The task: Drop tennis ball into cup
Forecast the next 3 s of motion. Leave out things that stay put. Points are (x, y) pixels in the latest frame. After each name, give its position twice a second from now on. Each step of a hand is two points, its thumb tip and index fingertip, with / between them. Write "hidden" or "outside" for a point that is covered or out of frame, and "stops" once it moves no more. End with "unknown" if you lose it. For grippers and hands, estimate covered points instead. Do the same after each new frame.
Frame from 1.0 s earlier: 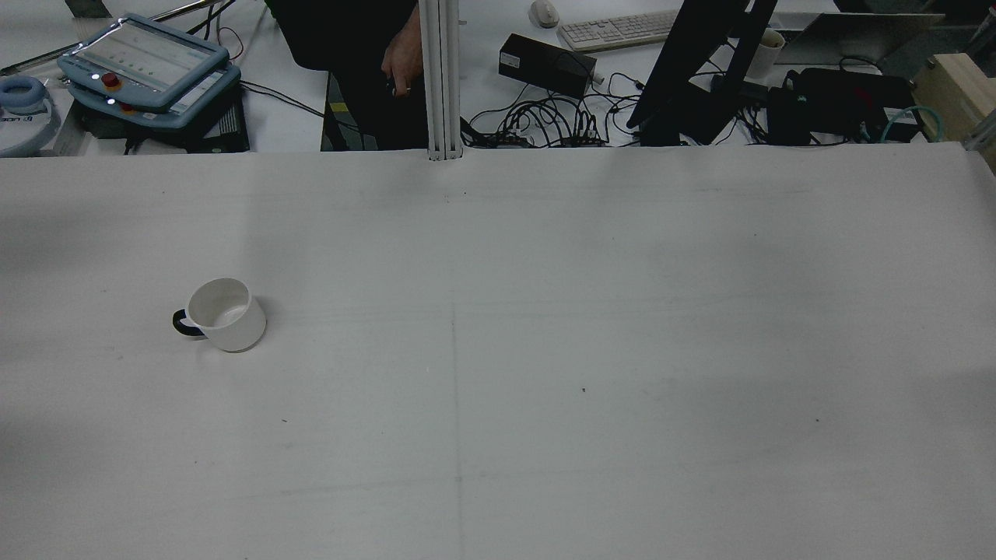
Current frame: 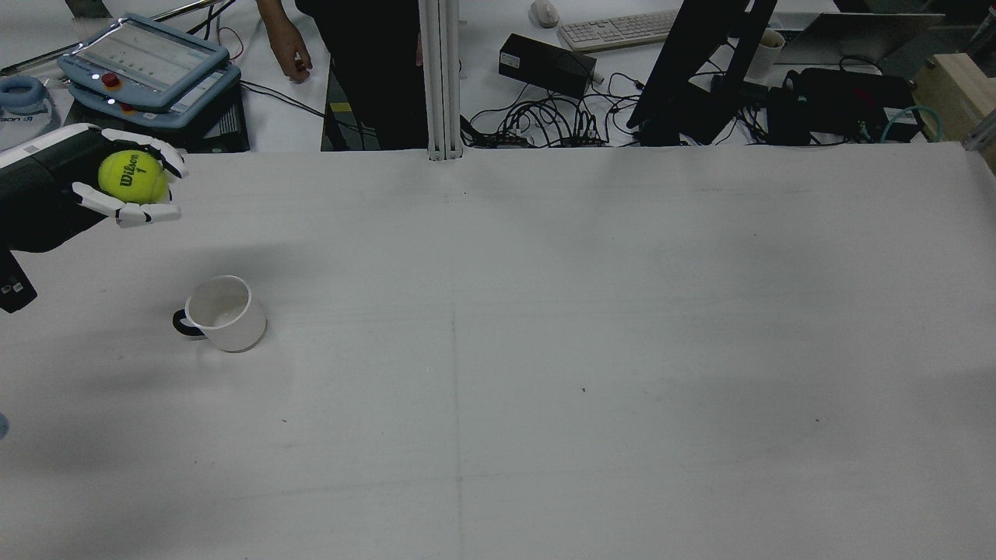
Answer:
yellow tennis ball: (134, 179) (154, 198) (174, 218) (171, 219) (216, 310) (224, 314) (224, 314)
robot hand: (179, 212)/(188, 174) (199, 232)/(212, 193) (216, 254)/(232, 215) (209, 244)/(237, 174) (202, 240)/(223, 145) (195, 230)/(215, 135) outside

